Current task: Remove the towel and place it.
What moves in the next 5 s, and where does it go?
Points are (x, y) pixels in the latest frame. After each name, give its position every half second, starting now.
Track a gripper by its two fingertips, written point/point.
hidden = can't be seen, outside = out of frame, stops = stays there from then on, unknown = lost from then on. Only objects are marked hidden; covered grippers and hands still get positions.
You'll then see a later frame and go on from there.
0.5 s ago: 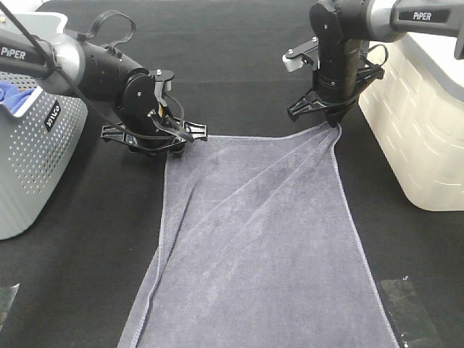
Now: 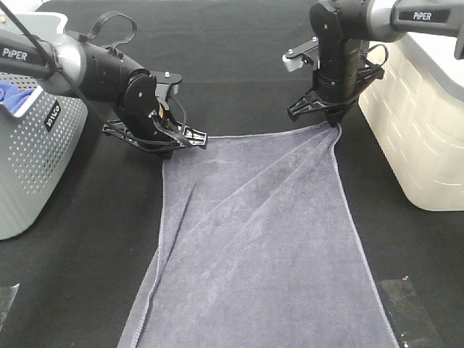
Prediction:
gray-purple towel: (257, 257) (250, 239) (243, 220) (239, 217) (237, 223) (235, 229) stops
left gripper: (165, 157)/(169, 157) (158, 113)/(162, 113) (151, 68)/(155, 68) (153, 56)/(157, 57) (161, 67)/(166, 68) (170, 78)/(174, 79) (173, 81)/(180, 83) (170, 67)/(193, 70) outside outside outside
right gripper: (332, 126)/(336, 125) (323, 94)/(327, 92) (313, 61)/(318, 60) (309, 55)/(313, 54) (307, 67)/(311, 66) (305, 78)/(310, 78) (300, 80)/(307, 79) (290, 71)/(309, 68) outside outside (330, 25)/(376, 16)

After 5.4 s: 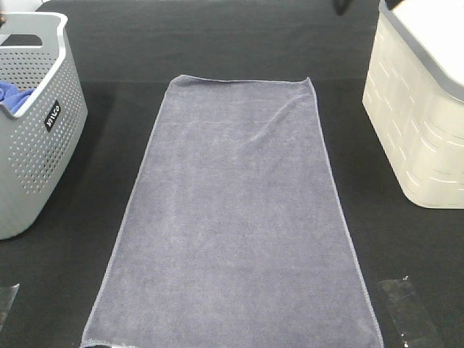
right gripper: (339, 15)/(390, 9) (433, 137)/(459, 130) outside outside outside outside outside outside outside outside outside

